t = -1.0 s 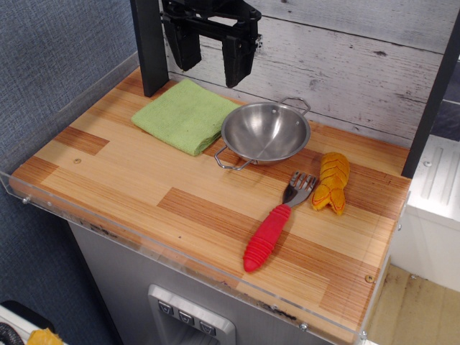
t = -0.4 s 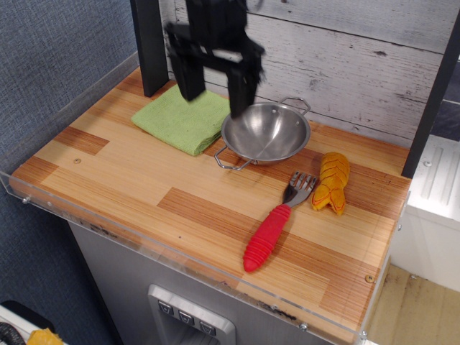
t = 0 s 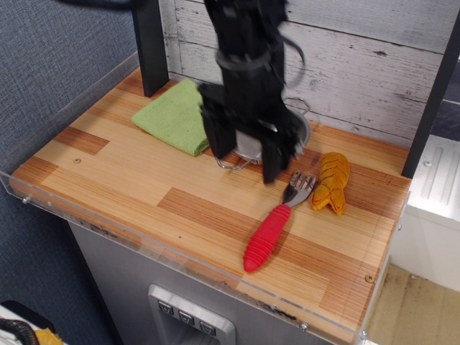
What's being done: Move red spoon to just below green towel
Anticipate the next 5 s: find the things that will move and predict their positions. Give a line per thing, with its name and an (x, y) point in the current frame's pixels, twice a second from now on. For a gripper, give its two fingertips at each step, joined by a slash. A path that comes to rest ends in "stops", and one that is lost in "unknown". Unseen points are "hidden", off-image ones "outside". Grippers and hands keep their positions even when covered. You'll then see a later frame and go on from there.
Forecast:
red-handled fork: (277, 222) (277, 222) (277, 222) (278, 222) (282, 223) (284, 162) (206, 96) (104, 107) (70, 132) (93, 126) (120, 124)
black robot gripper: (223, 157)/(272, 180) (239, 199)/(286, 229) (242, 225)/(289, 255) (245, 238)/(288, 266) (254, 239)/(277, 257) (256, 176)/(280, 194) (178, 114)/(199, 128) (77, 124)/(99, 135) (43, 149)/(65, 161) (67, 139)/(89, 149) (96, 134)/(115, 146)

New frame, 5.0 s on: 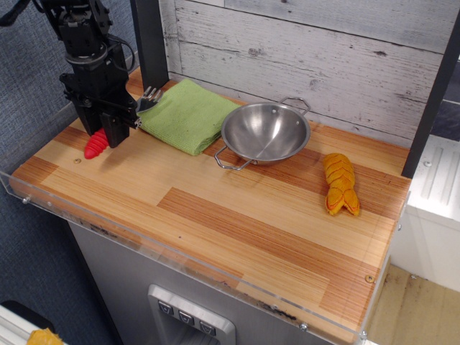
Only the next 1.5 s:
red-handled fork: (120, 124) (132, 144) (133, 155) (130, 160)
black robot gripper: (96, 134)/(115, 146) (105, 154)/(126, 167) (106, 165)/(126, 178) (101, 172)/(123, 184)

